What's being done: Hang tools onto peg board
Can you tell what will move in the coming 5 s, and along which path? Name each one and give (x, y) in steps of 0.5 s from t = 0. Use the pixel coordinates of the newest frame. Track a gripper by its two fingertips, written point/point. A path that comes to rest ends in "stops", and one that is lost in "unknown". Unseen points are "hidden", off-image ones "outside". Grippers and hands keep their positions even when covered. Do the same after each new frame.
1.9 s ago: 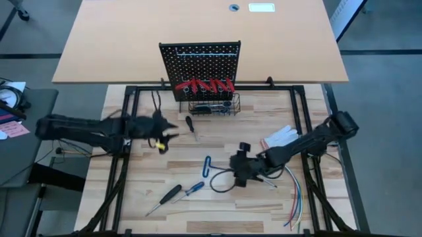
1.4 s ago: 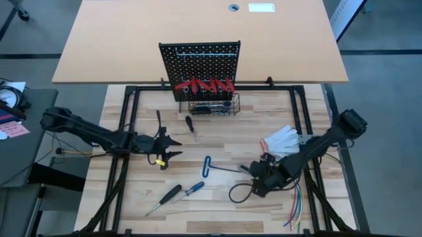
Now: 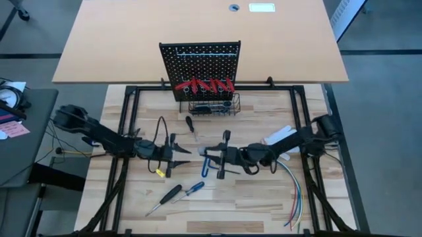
grey-handled screwdriver: (204, 154) (199, 156) (194, 157) (195, 156) (194, 153) (192, 151) (191, 150) (216, 101) (225, 69) (227, 50) (230, 49)
robot's left gripper: (192, 154)/(191, 161) (203, 158)/(203, 165) (202, 161)/(202, 162) (202, 161)/(202, 161) (198, 154)/(198, 155) (197, 155)/(197, 155) (197, 155)/(197, 156) (193, 154)/(194, 160) stops
robot's right gripper: (201, 153)/(202, 149) (193, 157)/(194, 154) (194, 159)/(194, 156) (195, 165)/(197, 151) (197, 165)/(198, 153) (193, 157)/(194, 153) (194, 155)/(194, 155) (210, 120)/(210, 120) (230, 74)/(230, 74) (224, 70)/(224, 70) (230, 67)/(230, 67)

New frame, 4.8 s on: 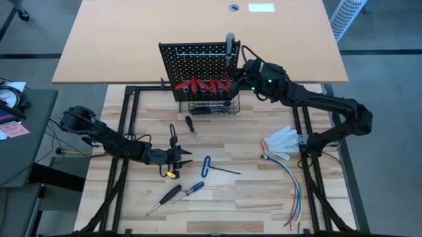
robot's right gripper: (227, 69)/(227, 69) (231, 67)/(231, 67) (230, 70)/(231, 69) (230, 77)/(236, 71) (228, 76)/(229, 75) (223, 78)/(223, 78) (235, 70)/(236, 70) (226, 75)/(227, 74) (227, 79)/(227, 79) (209, 72)/(210, 71) (216, 66)/(216, 65)

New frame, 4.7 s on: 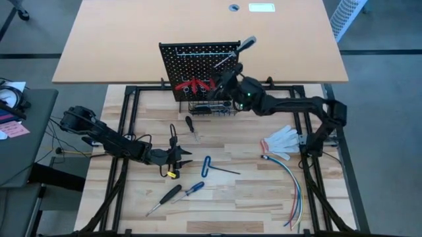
robot's right gripper: (210, 69)/(210, 68) (219, 67)/(220, 67) (215, 72)/(218, 69) (211, 67)/(220, 61) (214, 65)/(215, 65) (221, 68)/(221, 68) (227, 70)/(228, 70) (226, 78)/(231, 73) (235, 89)/(239, 83) (234, 131)/(236, 127) (223, 119)/(225, 117)

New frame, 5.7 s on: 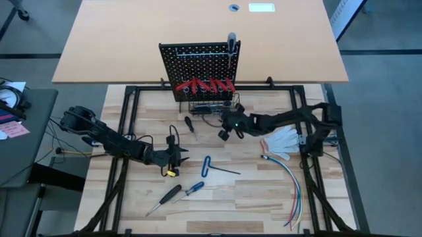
small black screwdriver: (191, 128) (191, 128) (191, 128) (191, 130) (201, 116) (213, 75) (220, 53) stops
robot's left gripper: (189, 151)/(189, 157) (182, 142)/(183, 147) (180, 142)/(182, 147) (180, 142)/(182, 147) (180, 142)/(181, 147) (183, 143)/(184, 149) stops
robot's right gripper: (219, 120)/(221, 117) (201, 146)/(203, 140) (195, 138)/(200, 132) (201, 138)/(201, 138) (210, 126)/(210, 126) (218, 82)/(218, 82) (223, 64)/(223, 63) (221, 63)/(221, 63) (219, 61)/(219, 61) (215, 68)/(221, 64) (219, 87)/(225, 80)

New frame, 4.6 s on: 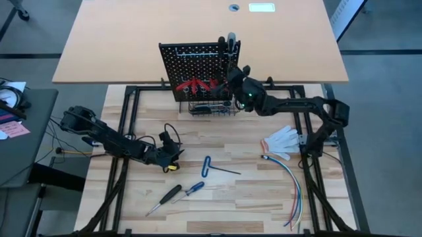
blue-handled screwdriver: (190, 192) (190, 192) (190, 192) (190, 192) (190, 192) (189, 192) (189, 192) (198, 181) (200, 163) (199, 161) (198, 159)
robot's left gripper: (182, 144)/(184, 150) (183, 145)/(184, 150) (185, 145)/(186, 151) (184, 145)/(186, 150) (184, 145)/(186, 150) (185, 148)/(186, 153) (184, 157)/(185, 163) (187, 163)/(187, 170) (191, 162)/(189, 168) (187, 157)/(186, 162) (187, 158)/(187, 158)
robot's right gripper: (214, 70)/(221, 66) (218, 100)/(223, 92) (197, 177)/(194, 168) (195, 191)/(190, 181) (195, 190)/(190, 181) (194, 197)/(189, 187) (199, 191)/(196, 182) (208, 182)/(207, 178) (210, 165)/(210, 161) (207, 163)/(208, 160) (207, 163)/(207, 158)

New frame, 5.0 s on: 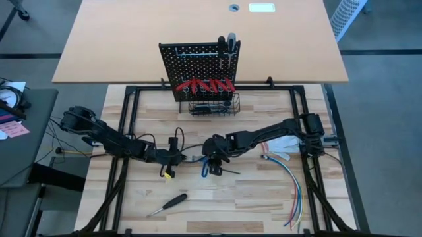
blue-handled screwdriver: (198, 159) (186, 141) (185, 93) (184, 56) (181, 48) stops
robot's left gripper: (187, 158)/(187, 158) (184, 148)/(184, 148) (191, 104)/(191, 104) (186, 66)/(186, 66) (187, 63)/(188, 63) (187, 65)/(192, 69) (174, 71)/(179, 77) (188, 73)/(188, 74) (188, 67)/(188, 67) (181, 98)/(181, 98) (174, 166)/(174, 166)
robot's right gripper: (207, 163)/(207, 158) (218, 155)/(222, 145) (209, 156)/(213, 147) (210, 161)/(213, 152) (210, 161)/(213, 152) (210, 161)/(214, 152) (210, 161)/(214, 152) (209, 159)/(213, 150) (210, 162)/(214, 153) stops

